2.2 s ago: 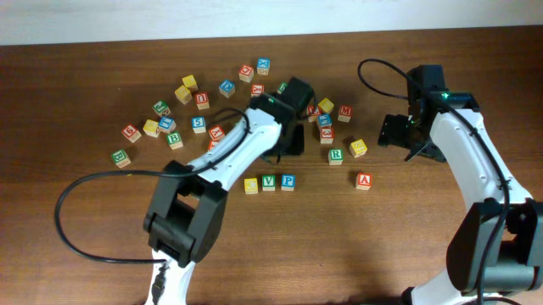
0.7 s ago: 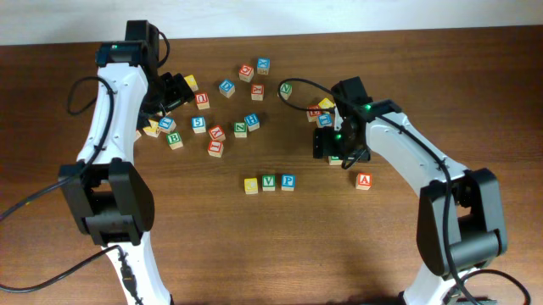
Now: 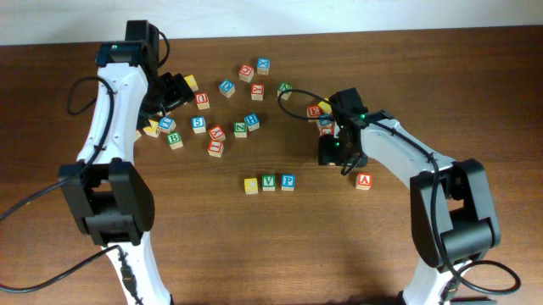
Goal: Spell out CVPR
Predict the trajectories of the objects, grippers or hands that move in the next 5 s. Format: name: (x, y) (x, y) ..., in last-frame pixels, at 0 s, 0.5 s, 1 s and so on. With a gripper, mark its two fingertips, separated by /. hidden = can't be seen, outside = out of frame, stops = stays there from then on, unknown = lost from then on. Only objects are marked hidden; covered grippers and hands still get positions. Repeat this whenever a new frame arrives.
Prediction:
green R block: (335, 157) (335, 157) hidden hidden hidden (310, 176) (309, 179) (309, 183) stops
robot's right gripper: (321, 159)/(344, 160) (326, 155)/(337, 156) (312, 168)/(322, 168) (315, 171)/(339, 173) (317, 166)/(331, 166) (316, 175)/(324, 175) (302, 182)/(310, 182) (302, 184)/(312, 184) (297, 183)/(309, 184) (300, 179)/(313, 179) (349, 142)/(387, 156)

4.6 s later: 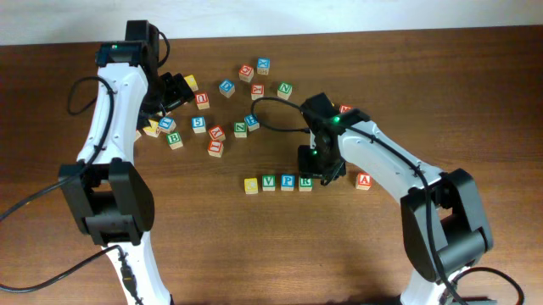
yellow C block: (251, 186) (251, 186) (251, 186) (251, 186) (251, 186) (251, 186) (251, 186) (251, 186) (261, 185) stops
robot's left gripper: (152, 123)/(187, 103) (152, 123)/(187, 103) (193, 146)/(216, 139) (218, 148)/(241, 145) (223, 148)/(251, 152) (201, 165)/(231, 164) (220, 189)/(221, 189) (233, 190)/(233, 190) (252, 190)/(252, 190) stops
robot's right gripper: (302, 175)/(316, 176) (360, 140)/(397, 156) (347, 154)/(368, 160) (334, 152)/(366, 159) (328, 141)/(365, 149) (323, 157)/(358, 164) (331, 179)/(340, 181) (325, 184)/(325, 184) (317, 187)/(317, 187) (308, 179)/(308, 179) (308, 183)/(308, 183)

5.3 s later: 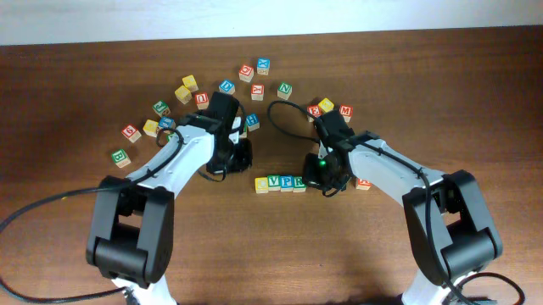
robot's left gripper: (243, 169)/(243, 169) (260, 151)/(260, 151) (272, 165)/(272, 165) (278, 171)/(278, 171) (233, 166)/(233, 166) (250, 193)/(250, 193) (252, 190)/(252, 190) (252, 189)/(252, 189) (245, 187)/(245, 187) stops
robot's right gripper: (308, 184)/(309, 184) (322, 180)/(322, 180) (382, 138)/(382, 138) (389, 138)/(389, 138) (330, 170)/(330, 170) (314, 181)/(314, 181) (307, 186)/(307, 186) (317, 200)/(317, 200) (302, 194)/(302, 194) (299, 193)/(300, 193) (310, 194)/(310, 194)

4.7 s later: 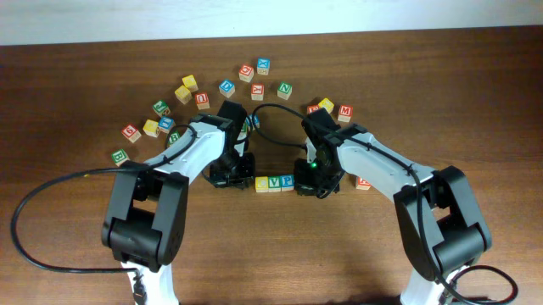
robot's left gripper: (245, 187)/(245, 187) (248, 189)/(248, 189) (252, 188)/(252, 188) (252, 188)/(252, 188) (246, 186)/(246, 186) (168, 142)/(215, 135) stops
robot's right gripper: (299, 193)/(299, 193) (323, 180)/(323, 180) (305, 180)/(306, 180) (306, 178)/(306, 178) (323, 178)/(323, 178) (403, 193)/(423, 195) (403, 211)/(459, 216) (418, 188)/(472, 195) (403, 188)/(452, 190) (401, 176)/(449, 177) (395, 174)/(441, 174)

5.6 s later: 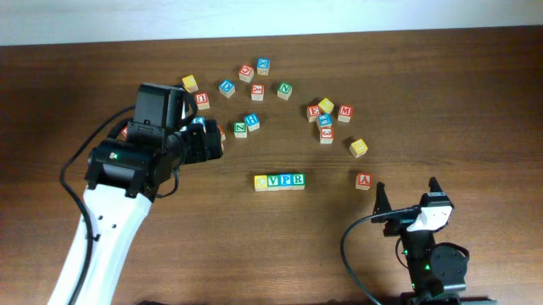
robot's left gripper: (168, 142)/(215, 135) (168, 142)/(215, 135) (168, 142)/(215, 135) (167, 152)/(213, 145) (157, 149)/(203, 162) (146, 185)/(194, 194) (130, 196)/(176, 191) stops

